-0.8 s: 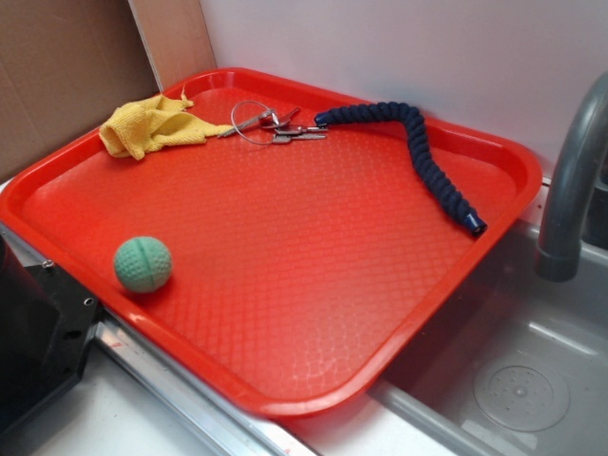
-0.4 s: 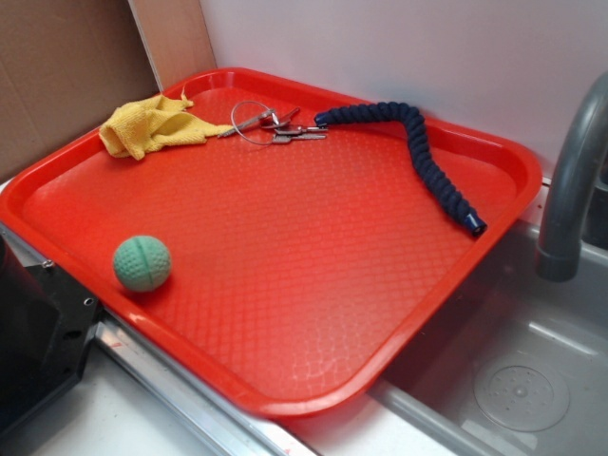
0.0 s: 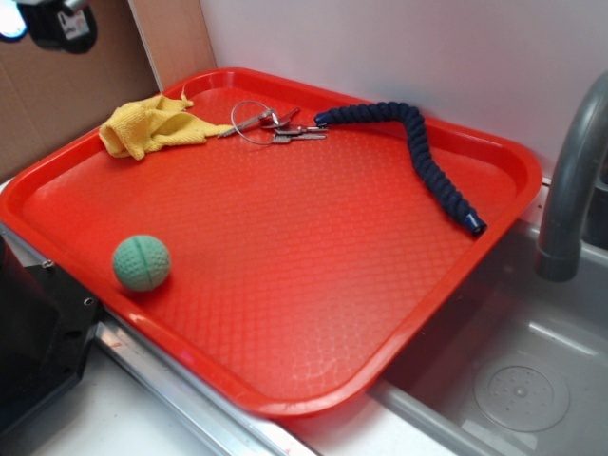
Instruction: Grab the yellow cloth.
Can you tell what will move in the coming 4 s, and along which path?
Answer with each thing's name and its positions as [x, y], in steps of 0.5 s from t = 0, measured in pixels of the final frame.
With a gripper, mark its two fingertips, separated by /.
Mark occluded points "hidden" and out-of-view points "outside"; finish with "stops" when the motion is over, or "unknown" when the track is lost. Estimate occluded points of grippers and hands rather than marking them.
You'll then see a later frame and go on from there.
yellow cloth: [156, 126] [156, 126] [156, 126] [155, 127] [154, 128] [155, 129] [159, 108] [107, 74] [67, 55]
robot's right gripper: [22, 41]/[82, 49] [30, 46]/[84, 53] [91, 74]/[157, 70] [118, 110]/[182, 96] [100, 135]/[160, 124] [119, 141]/[155, 134] [128, 117]/[151, 113] [101, 65]/[122, 66] [25, 47]/[38, 50]

